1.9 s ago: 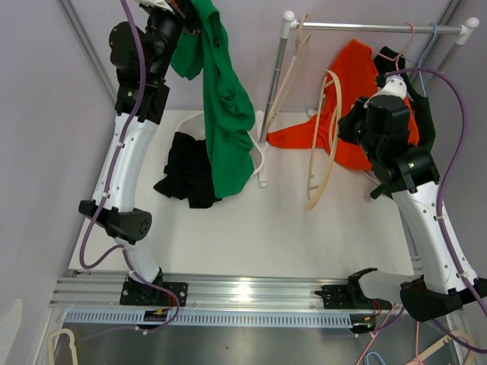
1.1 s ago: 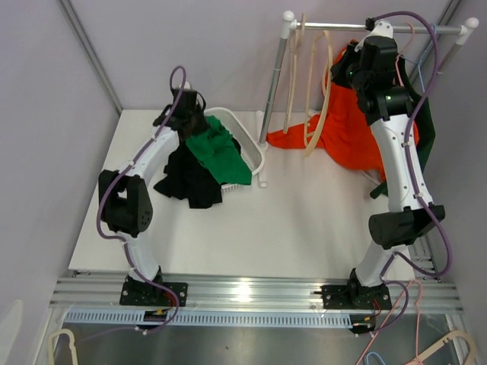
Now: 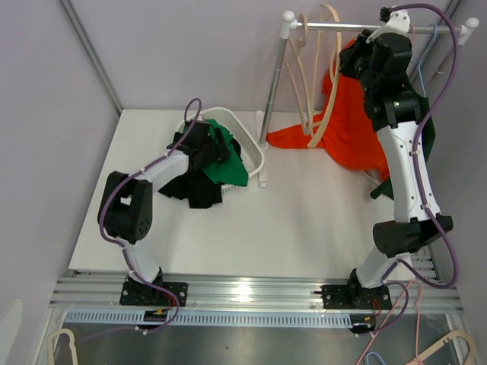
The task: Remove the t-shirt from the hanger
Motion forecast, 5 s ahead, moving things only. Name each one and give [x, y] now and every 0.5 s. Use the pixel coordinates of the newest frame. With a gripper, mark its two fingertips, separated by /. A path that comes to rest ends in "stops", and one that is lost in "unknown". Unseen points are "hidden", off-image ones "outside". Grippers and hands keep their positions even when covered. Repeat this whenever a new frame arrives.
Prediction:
beige plastic hanger: [326, 73] [325, 106] [325, 110] [325, 107] [329, 109] [330, 112] [331, 115] [335, 112] [333, 97] [328, 87] [326, 81]
robot's left gripper: [209, 163]/[229, 154] [213, 151]/[238, 145] [249, 169]/[274, 170] [289, 166]/[315, 172] [300, 158]/[325, 164] [310, 163]/[331, 172] [317, 161]/[336, 170] [331, 148]/[350, 159] [294, 196]/[312, 209] [268, 188]/[286, 203] [267, 190]/[285, 204]
robot's right gripper: [343, 52]/[344, 53] [340, 76]/[341, 76] [341, 77]/[342, 77] [341, 75]/[341, 75] [344, 74]/[345, 74] [345, 73]/[345, 73] [343, 73]/[344, 73] [341, 75]/[342, 75] [344, 52]/[344, 52] [330, 47]/[331, 47] [329, 35]/[329, 35]

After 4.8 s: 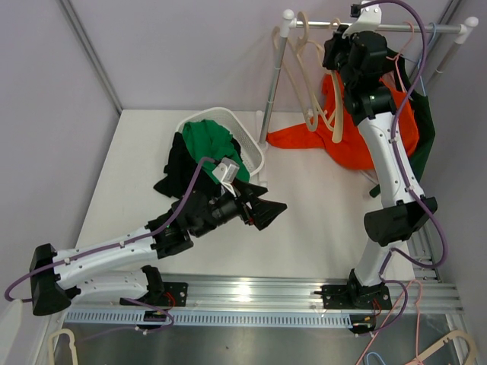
orange t-shirt: [355, 118] [355, 118] [355, 118] [355, 117] [355, 116] [355, 116] [343, 111] [345, 111] [342, 119] [340, 133] [342, 171]
pink wire hanger: [390, 78] [390, 78] [390, 78] [390, 78] [390, 78] [390, 78] [382, 70] [382, 70] [382, 78] [383, 92] [386, 135]
robot's left gripper: [267, 189]/[285, 204] [265, 190]/[284, 205] [263, 190]/[282, 204] [255, 189]/[275, 204] [254, 191]/[273, 207] [256, 193]/[275, 211] [300, 172]/[276, 182] [301, 166]/[272, 171] [273, 159]/[278, 170] [250, 155]/[269, 171] [276, 181]/[290, 213]
robot's right gripper: [328, 43]/[329, 43] [328, 25]/[328, 26] [314, 40]/[322, 40] [381, 48]/[406, 56] [389, 61]/[409, 70] [390, 58]/[399, 62] [390, 53]/[390, 53] [391, 53]/[391, 53] [395, 40]/[396, 40] [393, 70]/[393, 71] [401, 119]/[402, 119]

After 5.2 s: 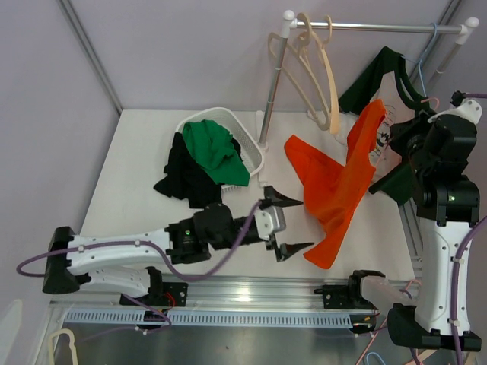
orange t-shirt: [341, 184] [339, 183] [335, 193] [327, 214] [305, 197] [245, 149] [211, 126] [217, 137] [215, 158] [215, 163] [215, 165]
pink wire hanger: [384, 148] [378, 147] [376, 148] [379, 156] [378, 165] [372, 141] [365, 97] [353, 75] [340, 67] [336, 71] [333, 77]
robot's left gripper: [303, 203]/[313, 240] [334, 209]/[345, 239] [346, 241]/[346, 241] [332, 279]/[332, 279] [300, 196]/[300, 196] [233, 50]/[233, 50] [224, 11]/[224, 11] outside [211, 109]/[211, 109] [203, 149]/[221, 136] [201, 122]/[226, 115]
robot's right gripper: [395, 126]/[395, 126] [384, 126]/[385, 127] [387, 123]/[388, 123] [380, 126]/[381, 126] [387, 138]/[387, 138] [376, 114]/[377, 114] [369, 70]/[369, 70] [363, 45]/[364, 45] [336, 40]/[336, 40] [335, 47]/[335, 47] [341, 51]/[357, 51]

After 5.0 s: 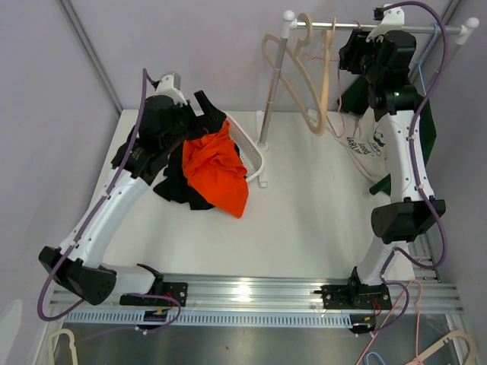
white t-shirt with dark green sleeves: [387, 127] [387, 127] [386, 126] [383, 124] [378, 117] [378, 119] [363, 153] [351, 180] [348, 184] [340, 192] [309, 200]
blue wire hanger: [414, 80] [414, 80] [414, 80] [413, 78] [411, 70] [411, 69] [401, 106] [389, 137] [381, 143] [377, 144] [376, 137]
robot's left gripper: [199, 122]/[225, 115] [213, 137]/[239, 138] [230, 163]/[254, 172] [234, 164]/[257, 174] [234, 168]/[257, 178] [234, 175]/[257, 186] [273, 198]/[290, 227] [325, 216]/[337, 250] [358, 218]/[358, 218] [339, 267]/[339, 267] [289, 181]/[289, 181]
robot's right gripper: [342, 51]/[359, 51] [419, 32]/[446, 41] [405, 61]/[427, 69] [411, 62]/[420, 65] [411, 57]/[411, 57] [427, 43]/[427, 43] [410, 114]/[410, 114] [397, 120]/[397, 120] [392, 123]/[392, 123] [385, 110]/[385, 110] [377, 118]/[378, 118]

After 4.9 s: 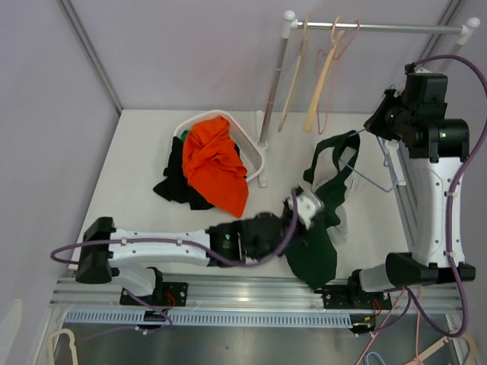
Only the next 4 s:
white t-shirt with dark green sleeves: [326, 209] [263, 174] [257, 126] [212, 98] [210, 135] [220, 148] stops
blue wire hanger: [374, 151] [382, 99] [365, 79] [367, 72] [363, 71] [357, 84] [349, 83] [348, 79] [344, 76]
robot's left gripper: [324, 212]/[324, 212] [238, 132]/[238, 132] [246, 6]/[246, 6] outside [202, 78]/[202, 78] [222, 145]/[222, 145] [214, 145]/[232, 132] [192, 95]/[215, 85] [176, 153]/[197, 151]
robot's right gripper: [369, 124]/[369, 124] [390, 61]/[390, 61] [371, 46]/[371, 46] [374, 40]/[374, 40] [364, 42]/[365, 42] [355, 59]/[355, 59] [347, 58]/[350, 58] [354, 53]/[374, 56] [376, 103]/[407, 116]

